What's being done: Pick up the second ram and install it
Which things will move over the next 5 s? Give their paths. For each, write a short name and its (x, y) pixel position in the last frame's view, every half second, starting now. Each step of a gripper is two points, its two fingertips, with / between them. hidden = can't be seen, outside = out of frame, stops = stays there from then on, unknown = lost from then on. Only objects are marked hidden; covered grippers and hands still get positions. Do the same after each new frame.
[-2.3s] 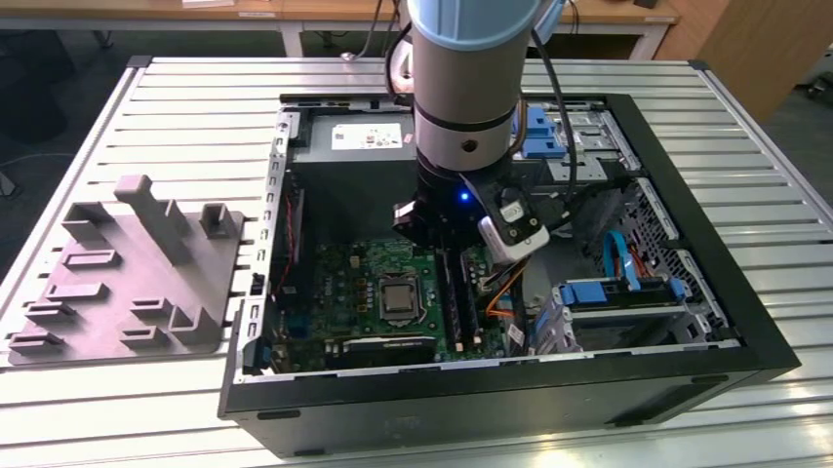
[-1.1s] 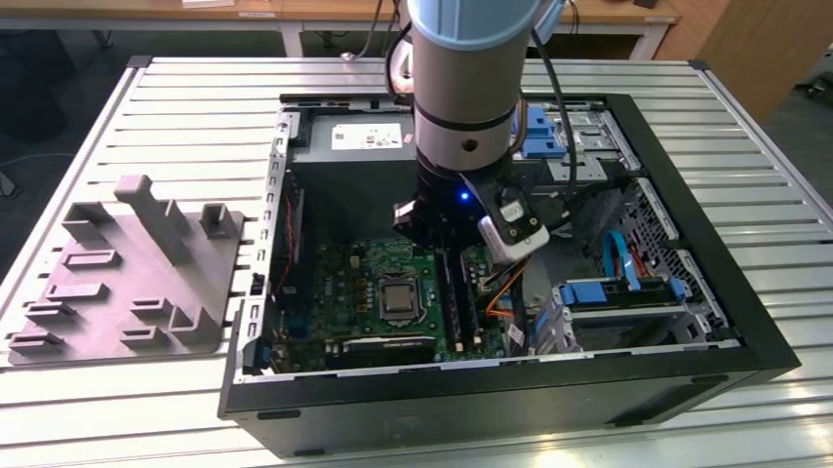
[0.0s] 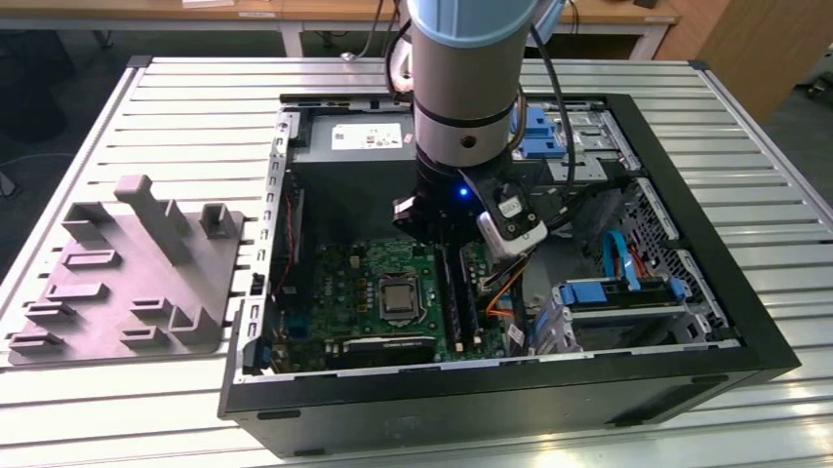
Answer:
gripper: (456, 263)/(456, 263) (456, 261)/(455, 261) (455, 260)/(455, 260) (455, 256)/(455, 256) (454, 253)/(454, 253) (454, 251)/(454, 251) stops

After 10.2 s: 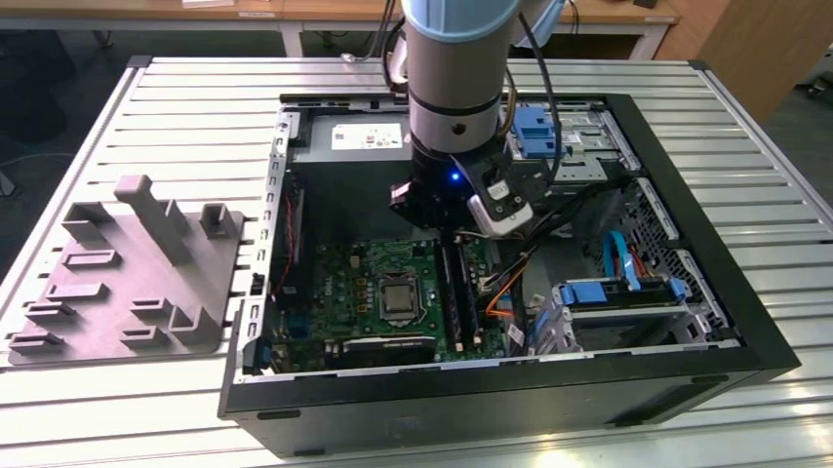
gripper: (450, 246)/(450, 246) (450, 246)/(450, 246) (450, 246)/(450, 246) (451, 249)/(451, 249) (452, 255)/(452, 255) (453, 262)/(453, 262) (454, 268)/(454, 268) (455, 274)/(455, 274) (456, 281)/(456, 281) (457, 288)/(457, 288) (458, 295)/(458, 295)

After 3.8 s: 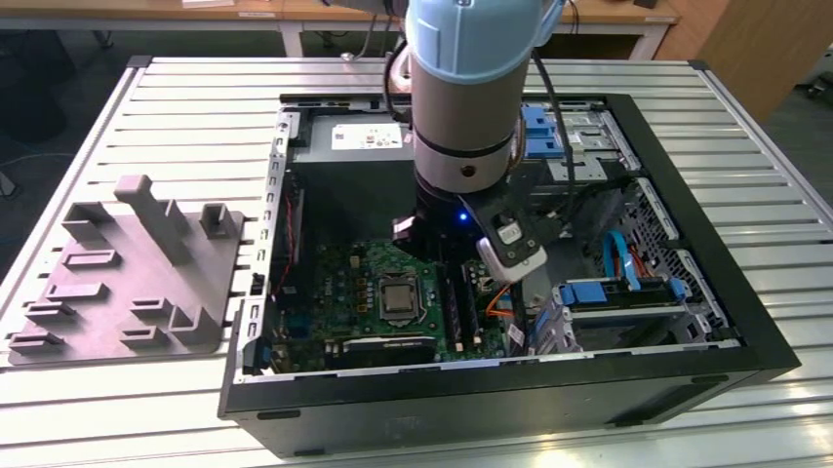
gripper: (456, 278)/(455, 278) (457, 285)/(457, 285) (458, 292)/(458, 292) (459, 298)/(459, 298) (459, 299)/(459, 299) (460, 302)/(460, 302) (462, 308)/(462, 308) (463, 313)/(463, 313) stops

